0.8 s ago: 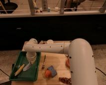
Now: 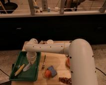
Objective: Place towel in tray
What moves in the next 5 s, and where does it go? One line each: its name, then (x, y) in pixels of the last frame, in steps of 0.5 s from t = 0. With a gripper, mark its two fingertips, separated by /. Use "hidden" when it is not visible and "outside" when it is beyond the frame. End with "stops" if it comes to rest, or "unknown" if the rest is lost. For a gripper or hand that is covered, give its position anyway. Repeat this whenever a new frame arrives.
gray towel: (27, 67) (28, 67) (28, 67) (28, 67) (29, 67) (29, 67) (29, 67) stops
robot's right gripper: (31, 65)/(30, 64) (31, 65)/(30, 64) (32, 65)/(31, 64) (32, 65)/(31, 64) (32, 65)/(31, 64) (32, 65)/(31, 64) (33, 65)/(31, 64) (33, 65)/(32, 64) (33, 65)/(32, 64) stops

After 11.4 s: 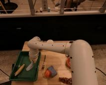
gray towel: (30, 66) (31, 66) (33, 65) (33, 64) stops

